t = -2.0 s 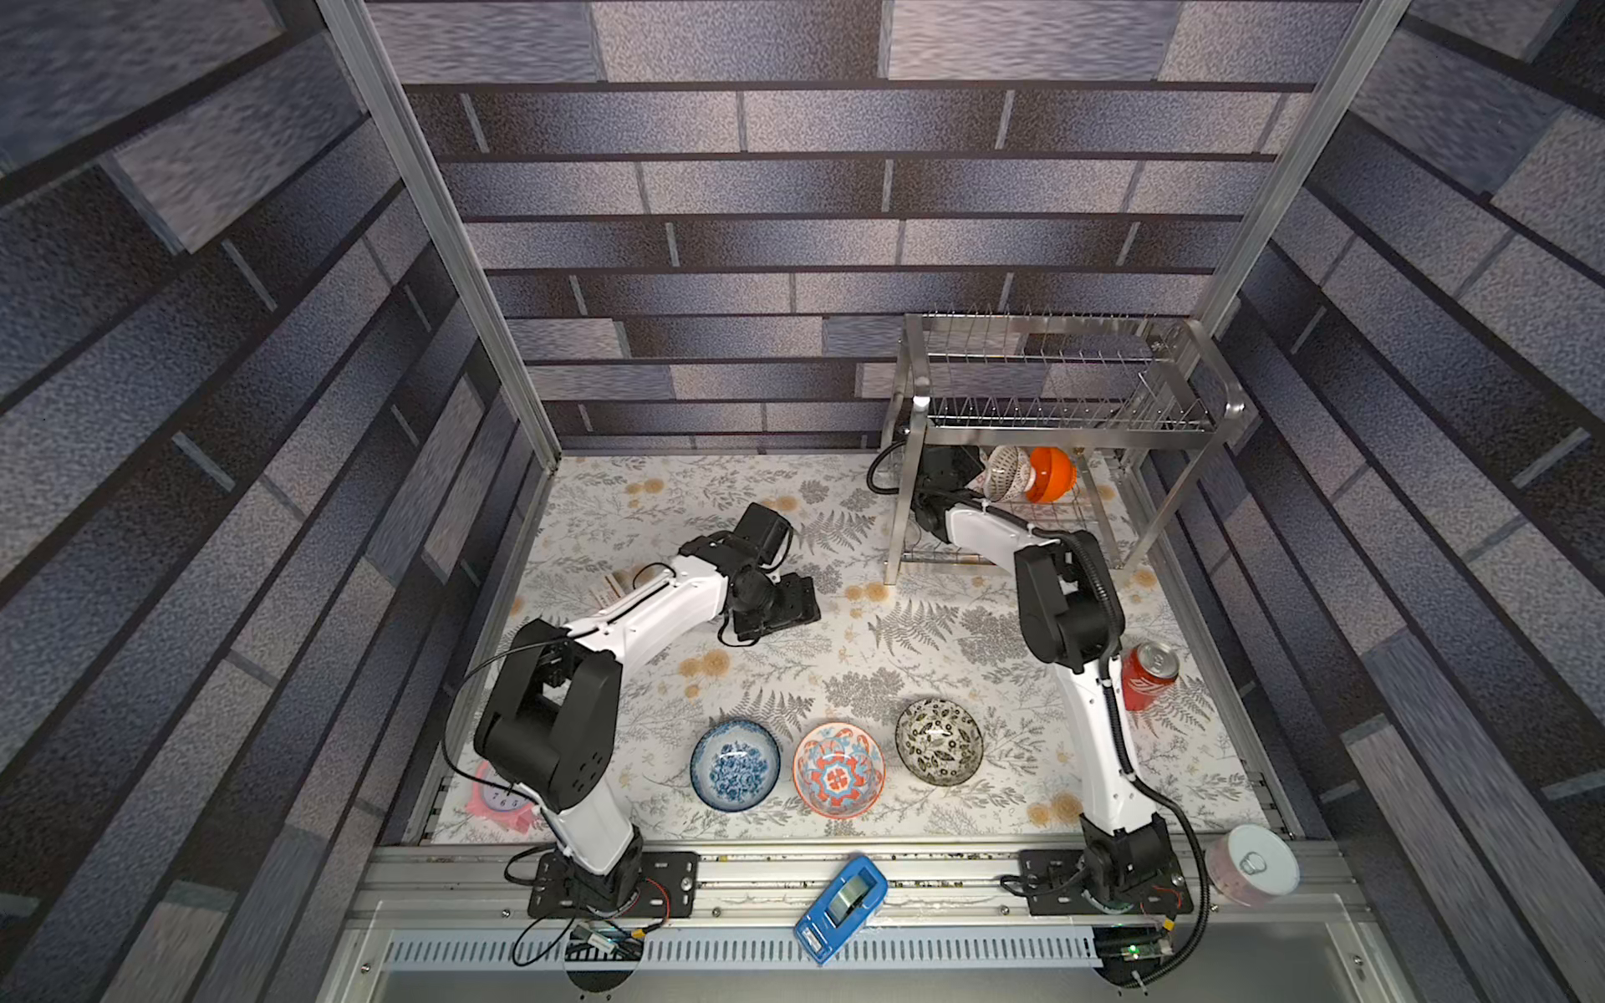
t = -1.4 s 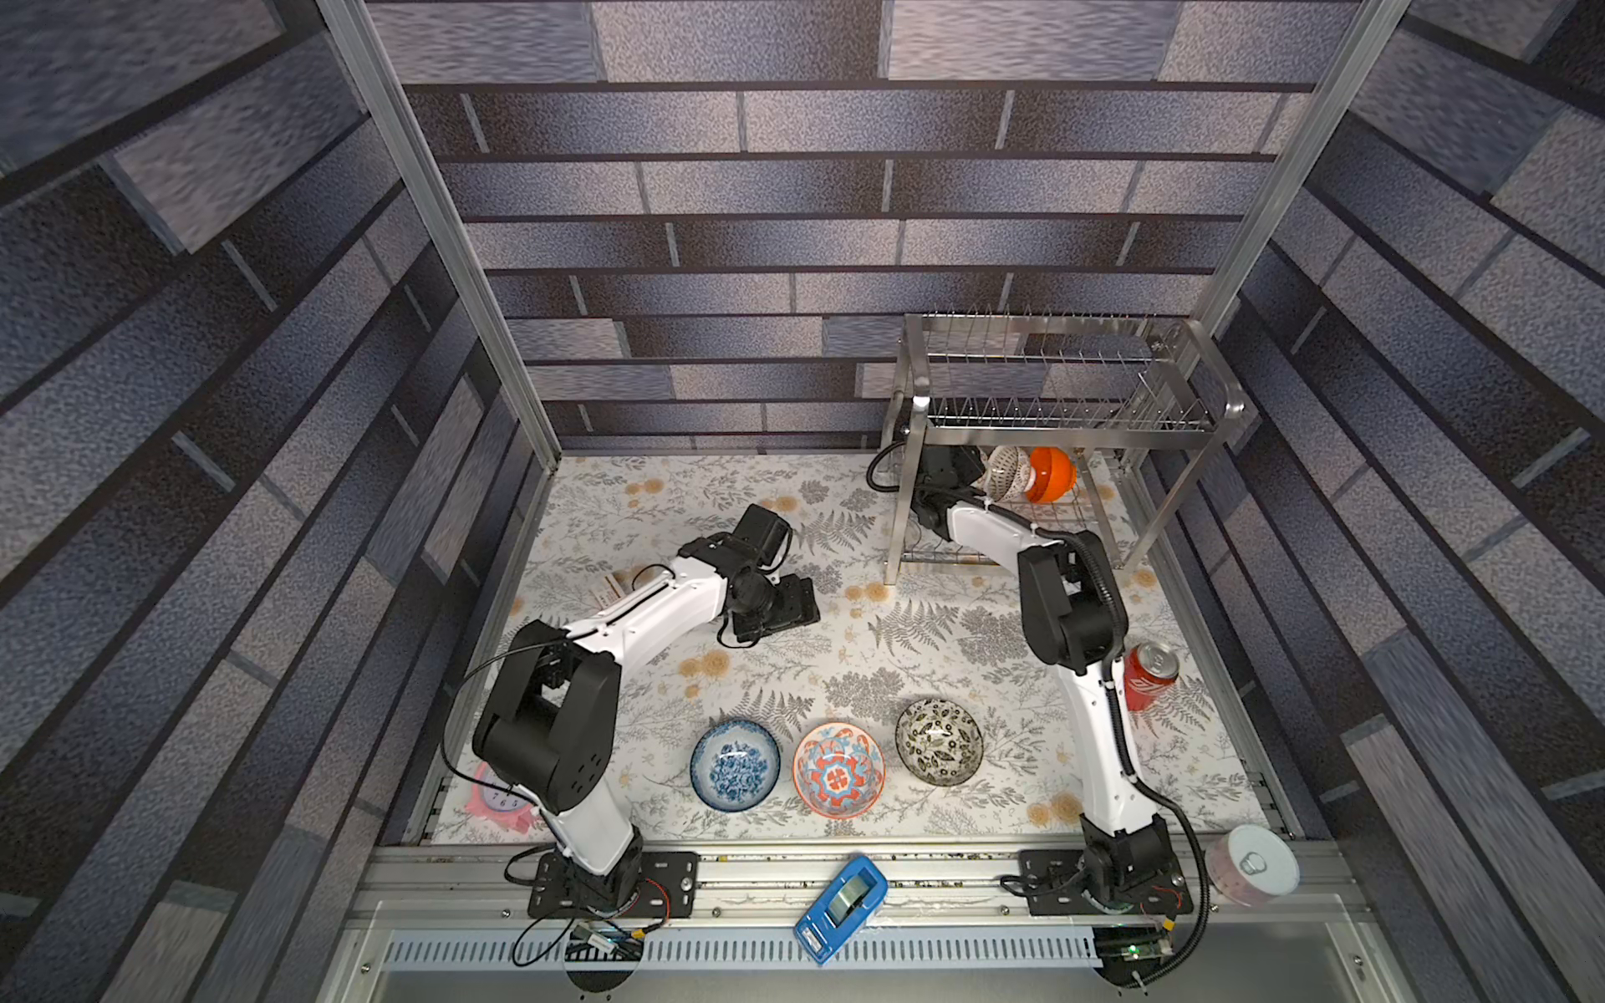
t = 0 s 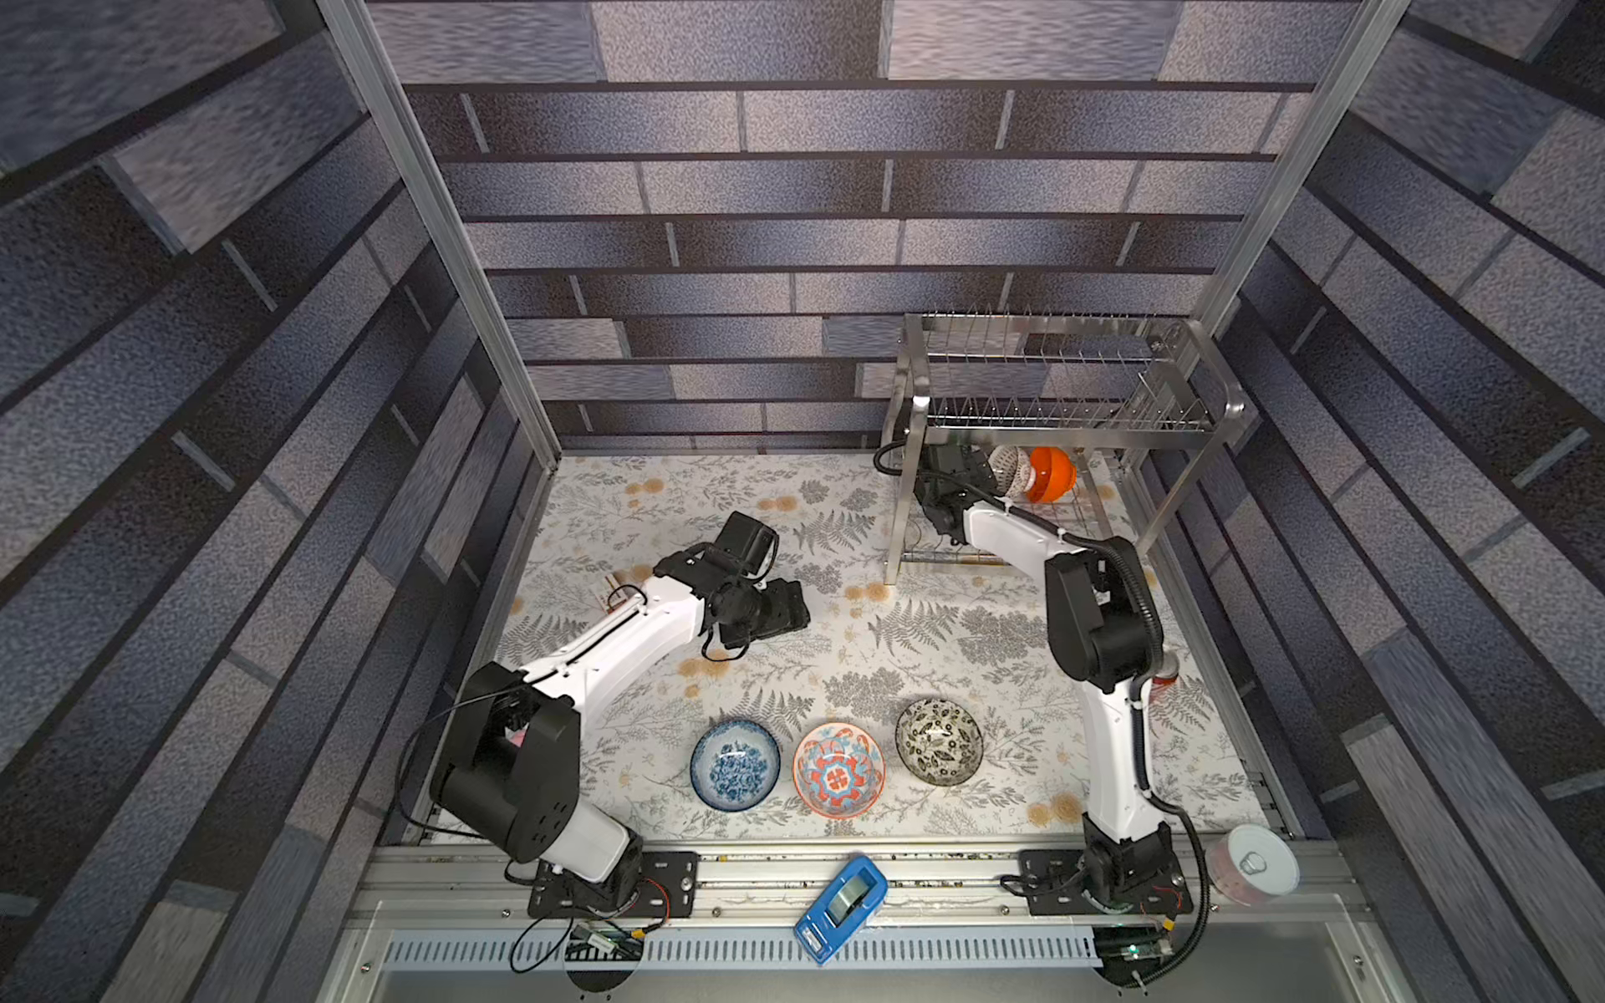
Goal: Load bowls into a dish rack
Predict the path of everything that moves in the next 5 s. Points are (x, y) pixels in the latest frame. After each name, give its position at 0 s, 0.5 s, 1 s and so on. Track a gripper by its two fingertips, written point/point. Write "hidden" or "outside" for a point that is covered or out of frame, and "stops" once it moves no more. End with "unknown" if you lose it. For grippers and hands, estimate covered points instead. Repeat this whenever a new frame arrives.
robot's left gripper: (762, 632)/(808, 619) (764, 631)/(812, 619) (765, 633)/(813, 621) (763, 637)/(812, 625) (756, 645)/(806, 634) (733, 659)/(784, 646) (683, 703)/(730, 686) (668, 748)/(707, 731) (673, 770)/(709, 756) (679, 784)/(705, 774) (687, 781)/(704, 775)
robot's right gripper: (935, 481)/(978, 462) (934, 500)/(984, 480) (939, 511)/(991, 494) (949, 514)/(1004, 501) (961, 526)/(1019, 515) (968, 543)/(1031, 538) (901, 589)/(960, 578) (864, 651)/(918, 648) (853, 663)/(906, 661) stops

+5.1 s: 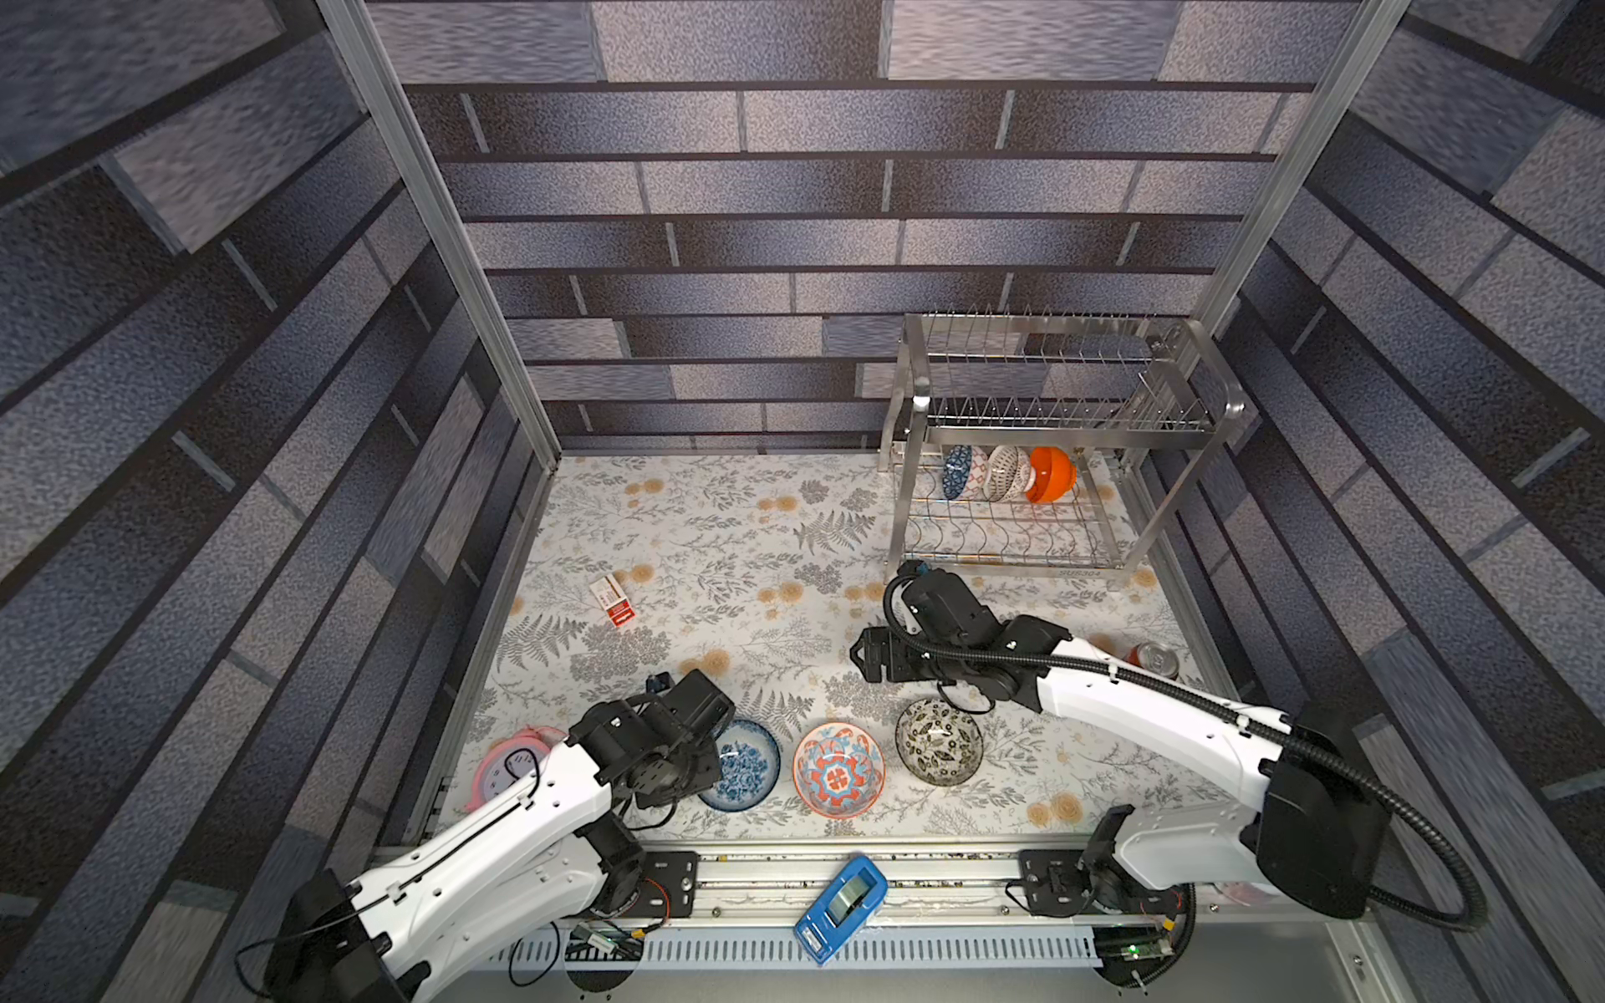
blue floral bowl: (735, 765) (735, 765) (740, 760) (740, 738) (757, 705) (800, 657) (816, 650) (824, 647) stops
robot's left gripper: (689, 779)/(705, 774) (690, 783)/(703, 778) (700, 778)/(705, 776) (695, 763)/(700, 761) (704, 721)/(708, 719) (758, 665)/(762, 664) (782, 654)/(787, 653) stops
robot's right gripper: (851, 655)/(905, 651) (850, 654)/(904, 650) (850, 654)/(904, 650) (849, 650)/(903, 646) (848, 646)/(905, 639) (856, 636)/(915, 625) (853, 647)/(904, 634) (846, 647)/(876, 639) stops

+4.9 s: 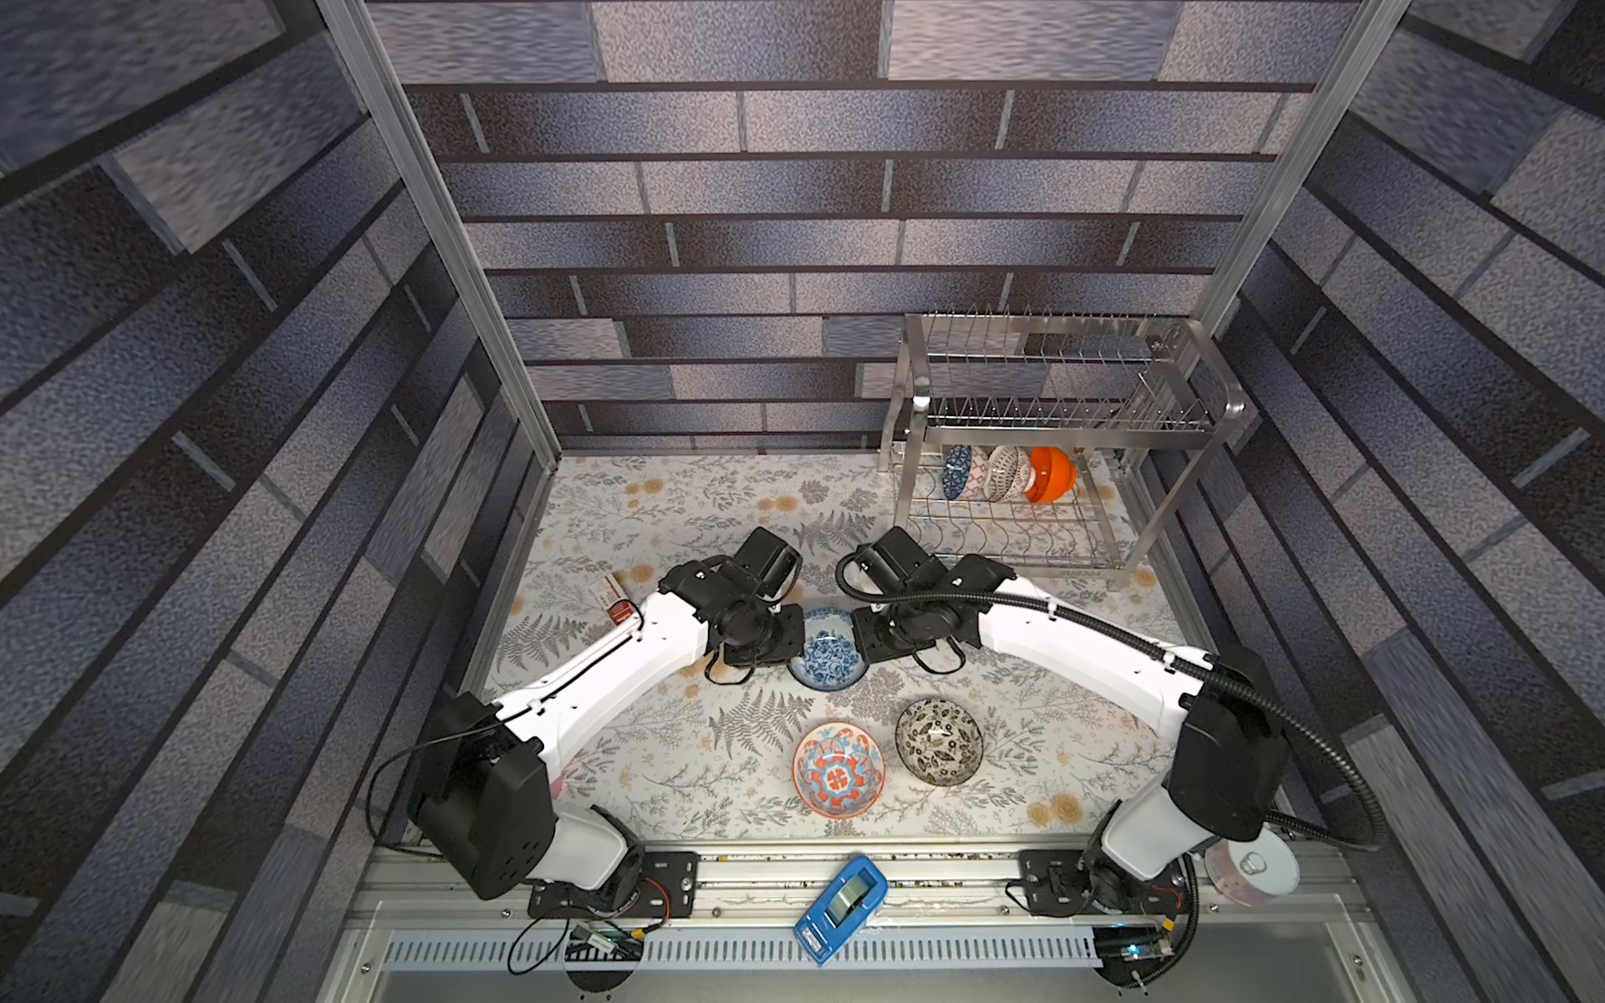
blue floral bowl: (828, 649) (850, 640) (873, 631) (895, 622) (959, 594) (1014, 566) (1031, 543) (1043, 527) (1045, 523) (1046, 519) hidden
robot's right gripper: (856, 647)/(864, 646) (861, 646)/(865, 645) (870, 647)/(873, 646) (932, 618)/(936, 618) (1010, 585)/(1014, 585) (1060, 557)/(1064, 557) (1078, 529)/(1081, 529) (1081, 510)/(1084, 509) stops

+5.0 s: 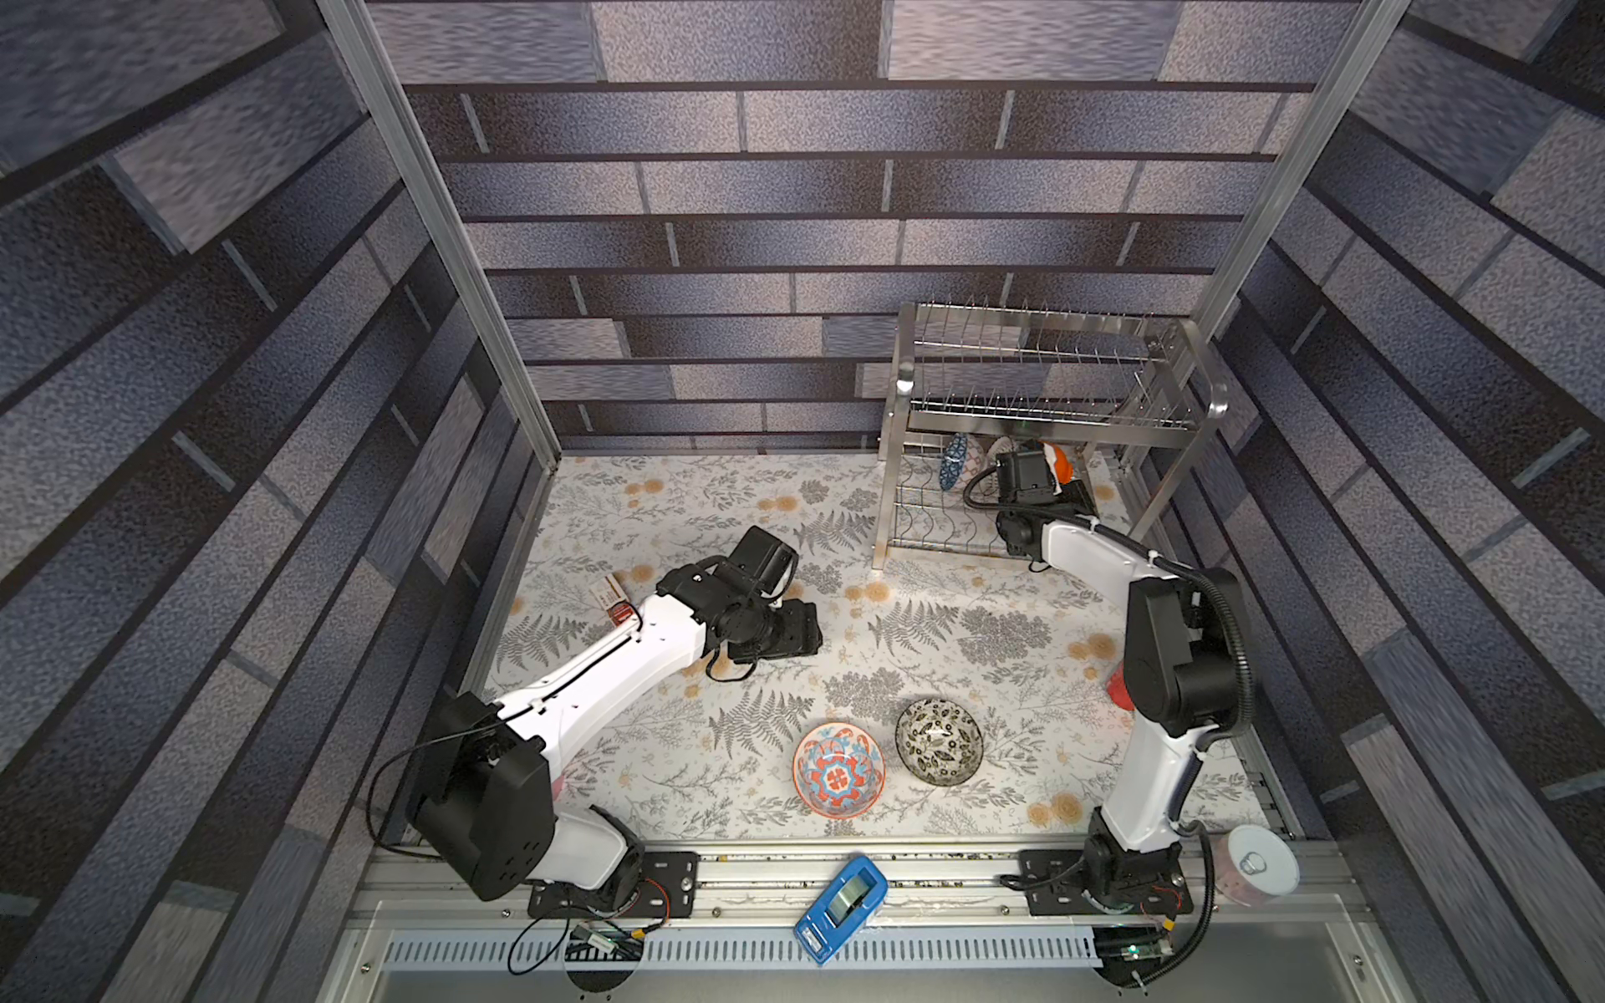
robot's right gripper: (1089, 503)/(1092, 502) (1087, 499)/(1089, 497) (1086, 497)/(1088, 495) (1084, 501)/(1086, 499) (1082, 502)/(1084, 501) (1076, 507)/(1082, 504) (1072, 514)/(1086, 506) (1056, 517)/(1085, 500) (1028, 516)/(1065, 494) (1017, 525)/(1059, 503) (1025, 544)/(1077, 525)

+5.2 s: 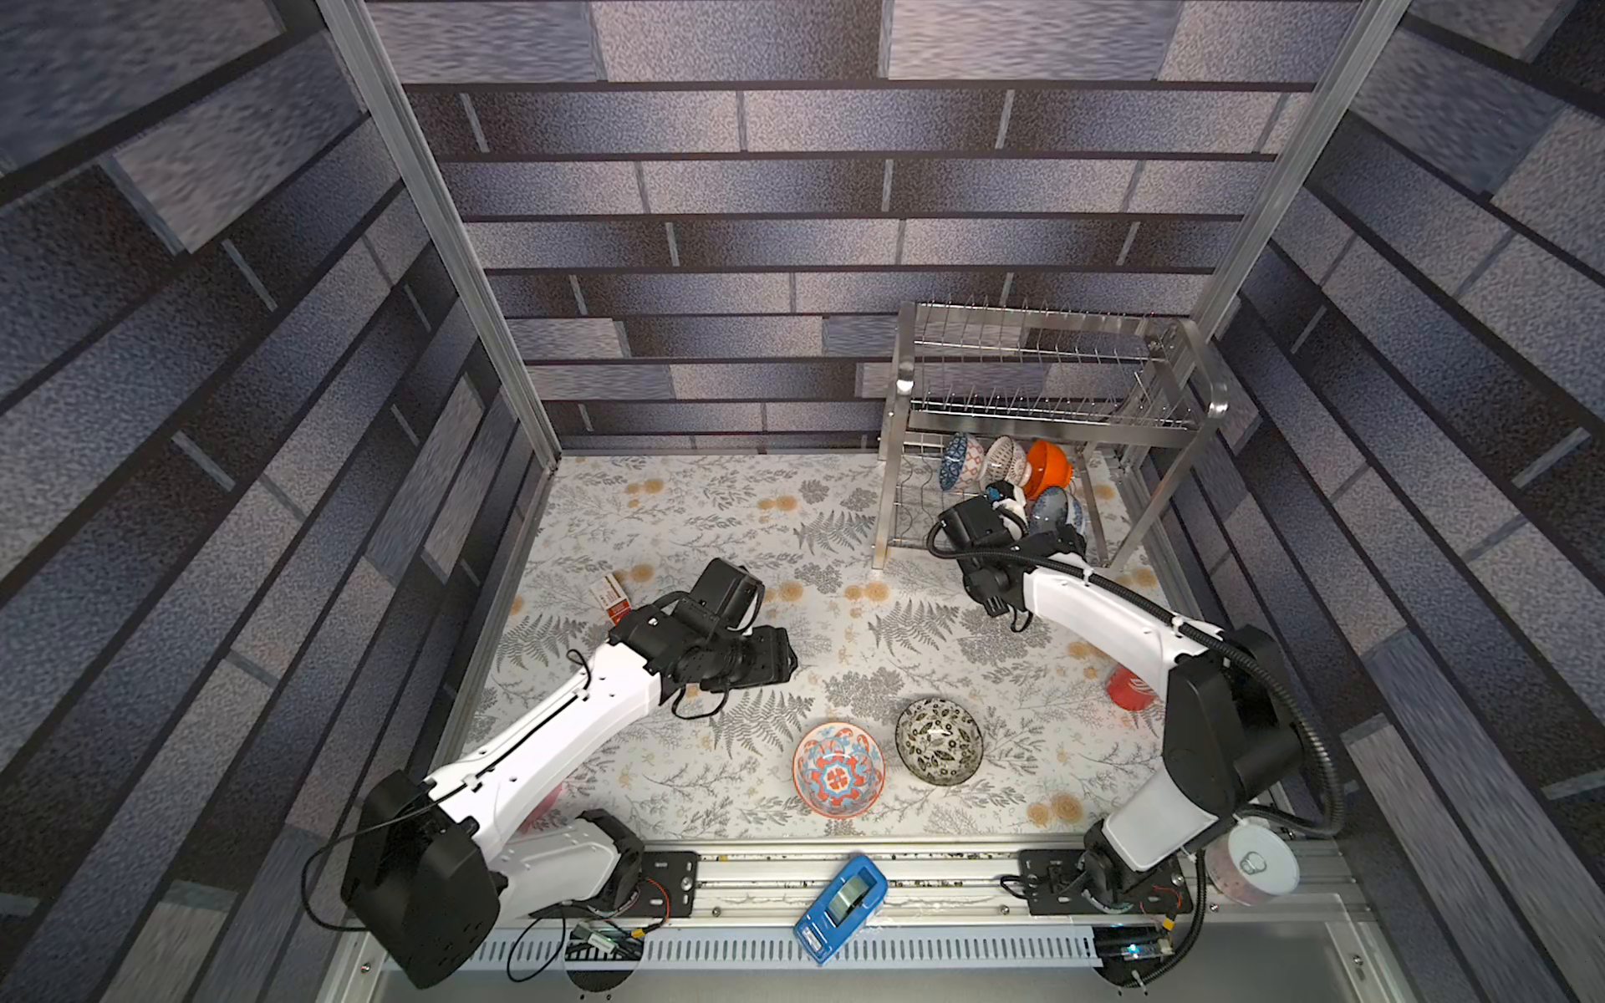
red and blue patterned bowl: (838, 767) (838, 767) (838, 767) (838, 767) (838, 767) (838, 767) (838, 767) (842, 767) (827, 754) (808, 734) (805, 710)
robot's left gripper: (755, 672)/(796, 665) (760, 698)/(796, 695) (766, 723)/(796, 722) (766, 748)/(804, 749) (777, 761)/(810, 763) (789, 762)/(811, 764) (791, 766)/(807, 767) (803, 762)/(809, 763) (789, 758)/(794, 758) (764, 726)/(768, 726) (765, 715)/(769, 715)
robot's right gripper: (1023, 557)/(1080, 541) (994, 596)/(1061, 598) (942, 640)/(1001, 644) (927, 660)/(984, 664) (920, 659)/(975, 664) (916, 659)/(969, 665) (914, 659)/(966, 666) (915, 659)/(966, 665) (915, 659)/(966, 665) (899, 661)/(948, 666) (861, 673)/(907, 670)

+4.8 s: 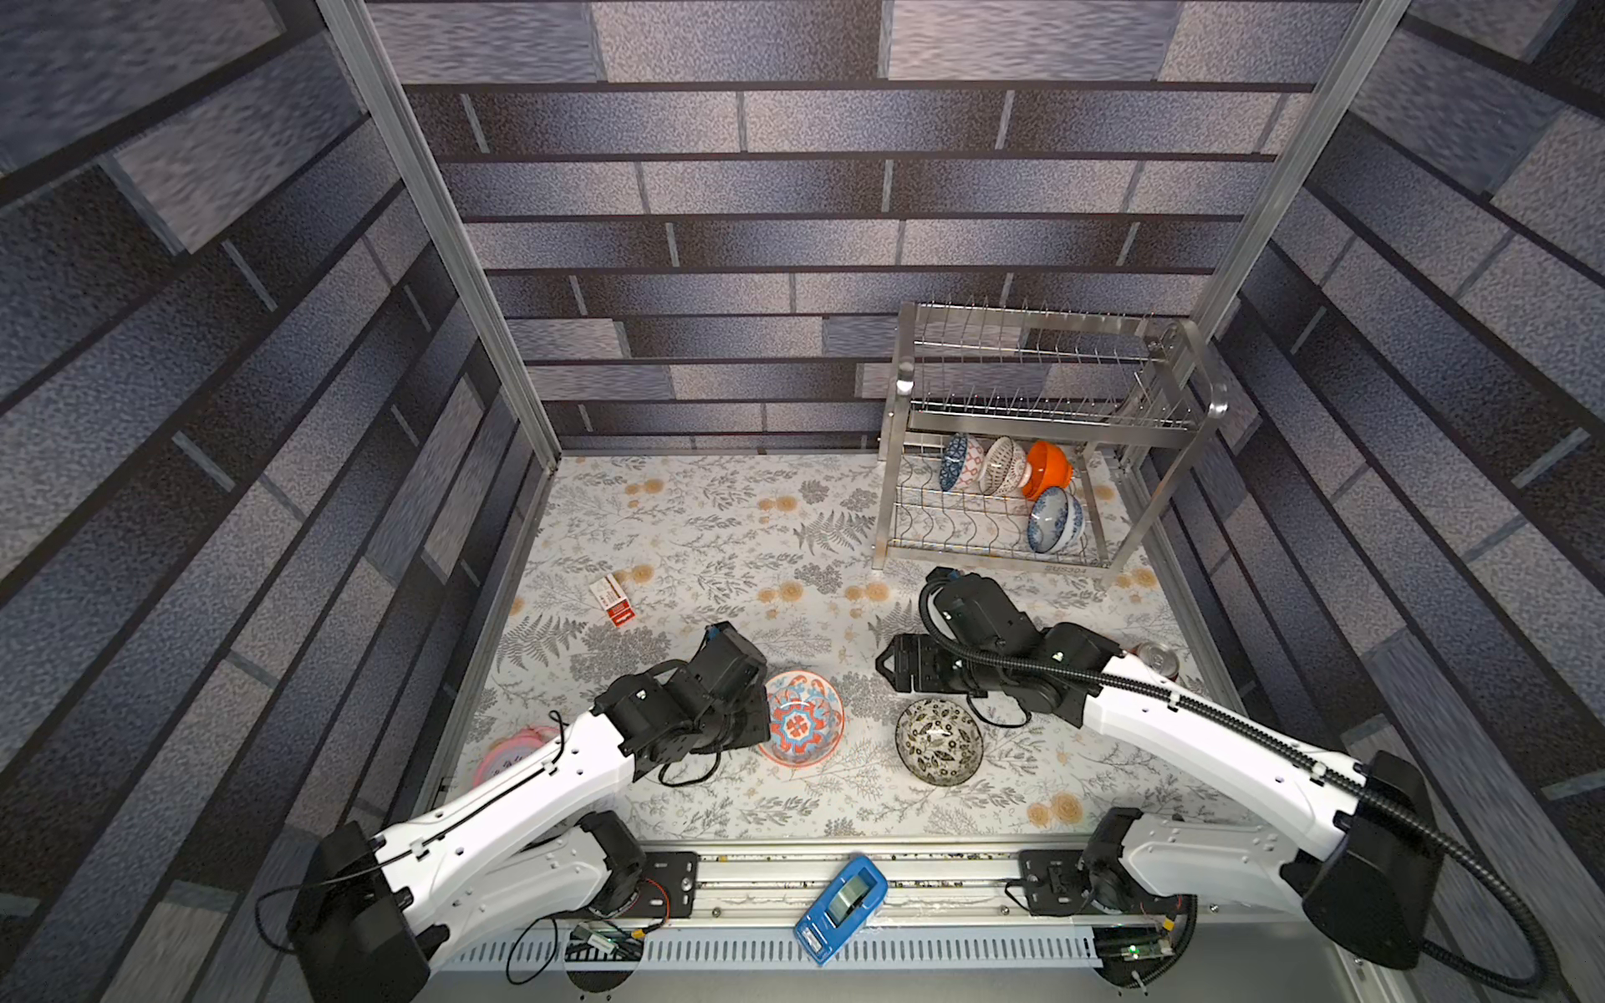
red and blue patterned bowl: (798, 717) (815, 700) (818, 698) (822, 695) (823, 695) (823, 695) (823, 695) (827, 691) (832, 687) (838, 682) (850, 678)
robot's left gripper: (759, 721)/(763, 720) (777, 701)/(781, 700) (782, 698)/(786, 698) (784, 696)/(788, 696) (784, 695)/(788, 694) (784, 695)/(788, 694) (785, 694)/(789, 694) (785, 694)/(789, 694) (786, 693)/(790, 693) (772, 696)/(810, 689) (772, 687)/(818, 678)
robot's right gripper: (877, 665)/(924, 666) (844, 680)/(892, 675) (844, 678)/(868, 675) (843, 683)/(857, 681) (844, 683)/(857, 680) (846, 679)/(861, 676) (849, 674)/(862, 672) (853, 677)/(856, 676) (854, 675)/(858, 675) (869, 667)/(872, 667) (887, 667)/(891, 667)

